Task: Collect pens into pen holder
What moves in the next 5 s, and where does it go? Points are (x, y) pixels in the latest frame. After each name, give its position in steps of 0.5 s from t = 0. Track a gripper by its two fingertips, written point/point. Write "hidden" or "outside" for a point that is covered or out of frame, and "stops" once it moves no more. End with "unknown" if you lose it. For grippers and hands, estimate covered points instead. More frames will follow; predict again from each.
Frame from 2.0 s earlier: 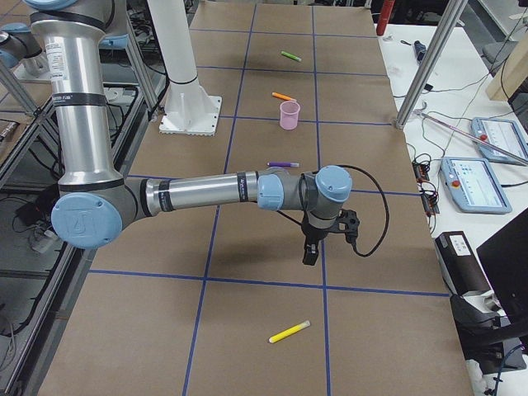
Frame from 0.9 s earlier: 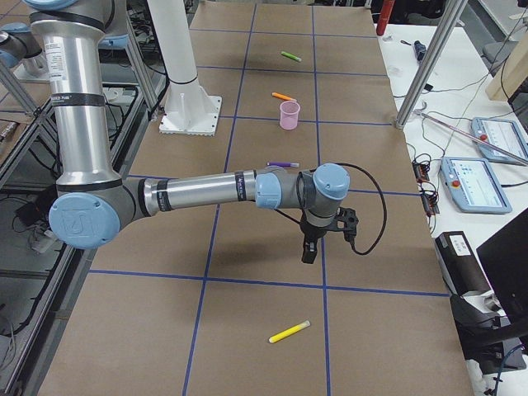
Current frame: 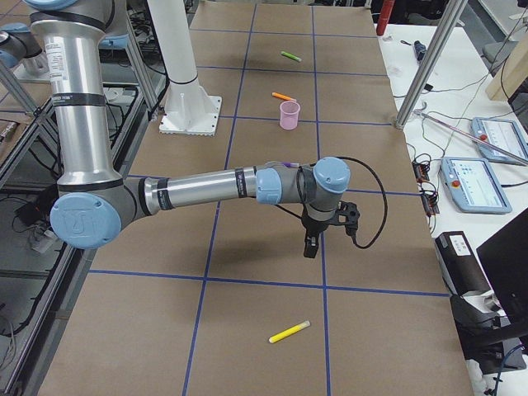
robot's right gripper: (308, 229)/(307, 255) (303, 243)/(307, 270) (298, 264)/(306, 291) (295, 286)/(304, 313) (290, 299)/(301, 327) (287, 308)/(299, 335) (288, 311)/(297, 338) (288, 318)/(296, 341) (288, 320)/(295, 339) (288, 321)/(294, 338) (289, 327)/(292, 333)

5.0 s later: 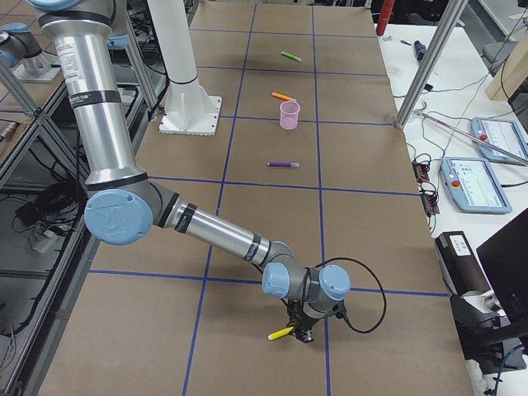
yellow pen: (289, 330) (303, 286) (318, 242) (326, 188) (322, 125) (313, 111) (305, 97) (298, 95) (292, 103) (286, 112) (285, 113)
robot's left gripper: outside/(296, 4) outside/(296, 4) outside/(298, 3) outside/(299, 5) (300, 1)/(299, 7) (300, 2)/(299, 8) (301, 4)/(299, 10) (302, 4)/(300, 10) (303, 10)/(300, 16) (306, 33)/(302, 40) (299, 46)/(293, 53)
robot's right gripper: (289, 327)/(292, 333) (301, 316)/(303, 321) (325, 263)/(326, 268) (327, 186)/(328, 190) (322, 118)/(323, 121) (310, 89)/(310, 92) (305, 85)/(305, 88) (302, 92)/(302, 95) (299, 88)/(300, 101) (299, 100)/(301, 115) (311, 131)/(310, 150)

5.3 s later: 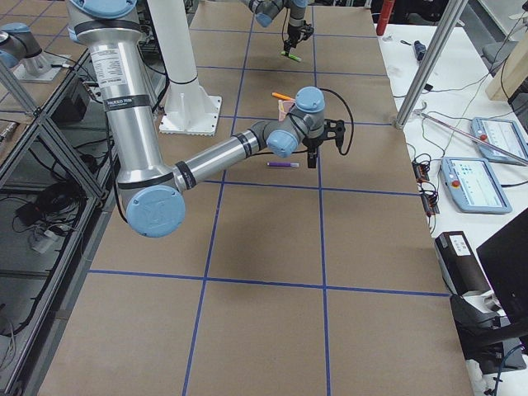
green pen: (291, 56) (291, 56) (291, 56) (291, 56) (293, 56) (299, 57) (303, 62) (302, 75) (296, 89) (291, 102) (288, 113)
robot's left gripper: (295, 49)/(288, 56) (293, 51)/(285, 57) (296, 54)/(288, 60) (296, 55)/(290, 60) (296, 56)/(291, 60) (298, 58)/(296, 59) (309, 62)/(307, 63) (305, 76)/(302, 77) (297, 91)/(295, 92) (296, 100)/(294, 102) (301, 98)/(297, 102)
robot's right gripper: (315, 146)/(313, 167) (318, 186)/(318, 209) (316, 196)/(318, 220) (314, 196)/(316, 221) (315, 193)/(317, 218) (317, 190)/(319, 215) (318, 188)/(321, 213) (319, 188)/(321, 213) (320, 187)/(322, 212) (320, 187)/(321, 212) (317, 183)/(317, 207)

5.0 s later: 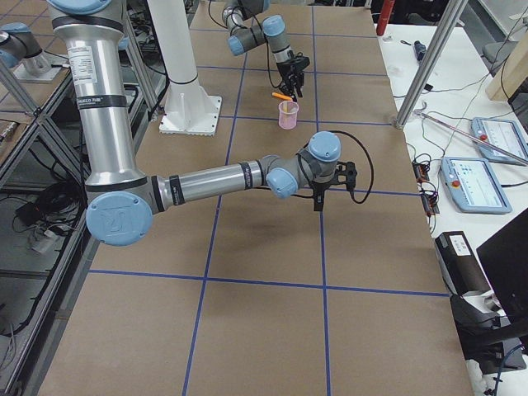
purple pen: hidden hidden (283, 164) (283, 164) (283, 164) (283, 164) (283, 164) (284, 159) (286, 150) (288, 141) (290, 129)
robot's left gripper: (301, 99)/(297, 102) (308, 78)/(298, 88) (305, 54)/(298, 61) (303, 48)/(297, 56) (303, 47)/(297, 54) stops
robot's right gripper: (318, 184)/(318, 207) (309, 165)/(306, 186) (290, 149)/(287, 166) (287, 151)/(286, 165) (288, 155)/(288, 167) (286, 156)/(287, 168) (285, 160)/(285, 170) (284, 163)/(284, 171) (285, 163)/(285, 166) (289, 143)/(289, 146) (293, 117)/(292, 120)

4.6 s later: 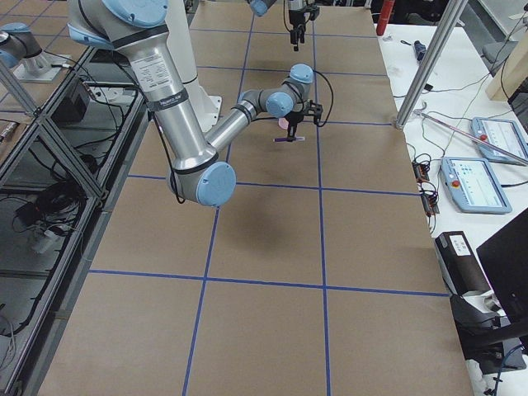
purple pen: (289, 139) (290, 127) (291, 114) (291, 105) (290, 106) hidden hidden hidden hidden hidden hidden
robot's left gripper: (303, 45)/(297, 52) (303, 43)/(298, 51) (303, 43)/(298, 51) (304, 44)/(298, 52) (303, 44)/(298, 52) (303, 44)/(298, 52) (303, 47)/(298, 54) (300, 65)/(294, 74) (299, 81)/(291, 89) (293, 87)/(286, 95) (290, 92)/(283, 98)
robot's right gripper: (290, 139)/(290, 142) (294, 114)/(293, 117) (295, 105)/(294, 108) (294, 105)/(293, 108) (294, 105)/(292, 107) (295, 101)/(291, 107) (297, 98)/(289, 110) (301, 118)/(295, 129) (306, 139)/(303, 153) (306, 150)/(303, 168) (306, 155)/(303, 173)

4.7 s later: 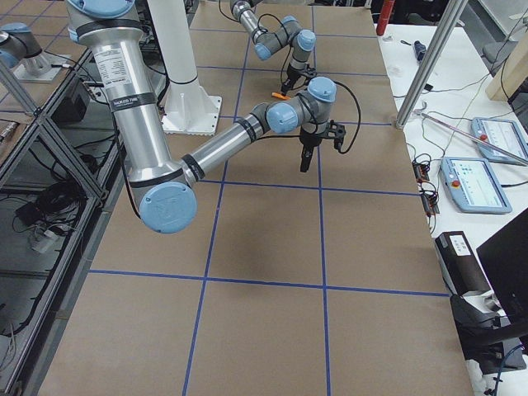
orange pen: (284, 97) (284, 97) (284, 97) (284, 97) (284, 97) (284, 97) (287, 95) (292, 92) (298, 89) (302, 86) (297, 93)
robot's left gripper: (291, 89)/(284, 96) (290, 93)/(284, 99) (289, 95)/(284, 100) (288, 96)/(284, 101) (288, 96)/(284, 101) (286, 98)/(285, 100) (289, 95)/(287, 97) (301, 81)/(299, 82) (311, 77)/(309, 80) (304, 86)/(302, 89) (295, 95)/(293, 97)

